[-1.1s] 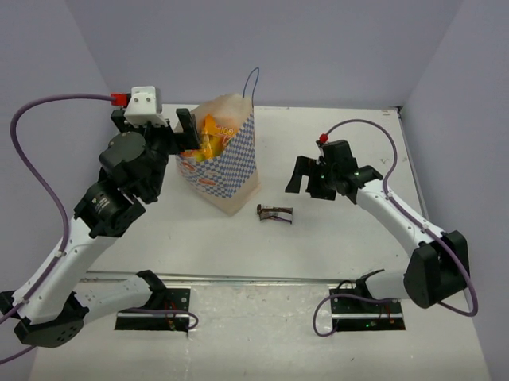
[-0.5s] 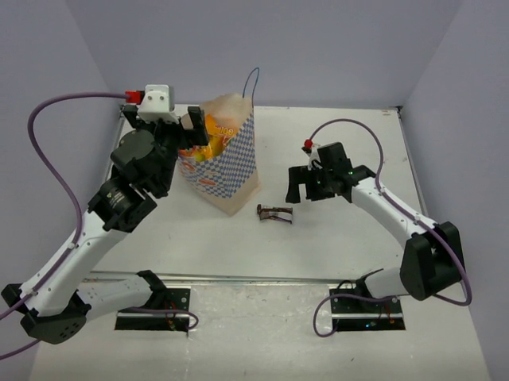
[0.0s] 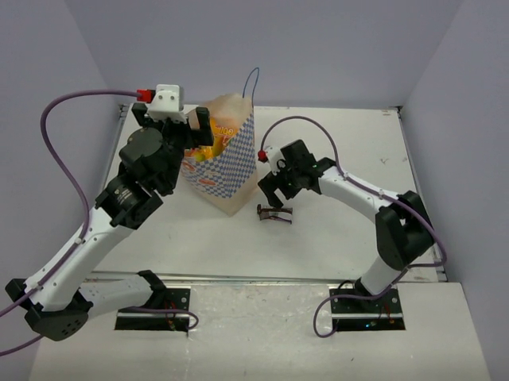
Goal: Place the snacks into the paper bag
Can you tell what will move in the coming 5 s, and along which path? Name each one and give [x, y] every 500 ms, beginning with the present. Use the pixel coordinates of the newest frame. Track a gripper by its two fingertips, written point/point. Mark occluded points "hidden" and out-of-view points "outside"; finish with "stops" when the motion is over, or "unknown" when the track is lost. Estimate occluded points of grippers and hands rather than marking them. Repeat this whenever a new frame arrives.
brown snack bar: [275, 214] [275, 214] [276, 214] [279, 214] [277, 210] [270, 191] [250, 143] [226, 126] [209, 151] stops
robot's left gripper: [168, 109]/[207, 112] [167, 110]/[206, 112] [166, 110]/[205, 112] [166, 109]/[205, 113] [163, 108]/[203, 112] [154, 109]/[195, 111] [144, 112]/[185, 113] [142, 112]/[183, 112] [141, 111]/[182, 109] [144, 119]/[184, 116] [155, 152]/[189, 146]
robot's right gripper: [271, 204]/[288, 186] [265, 212]/[279, 194] [262, 218]/[277, 202] [266, 214]/[272, 208] [267, 211]/[270, 209] [262, 185]/[264, 183] [252, 136]/[253, 135] [199, 106]/[220, 91] [234, 113]/[259, 100] [295, 127]/[327, 126] [330, 169]/[360, 175]

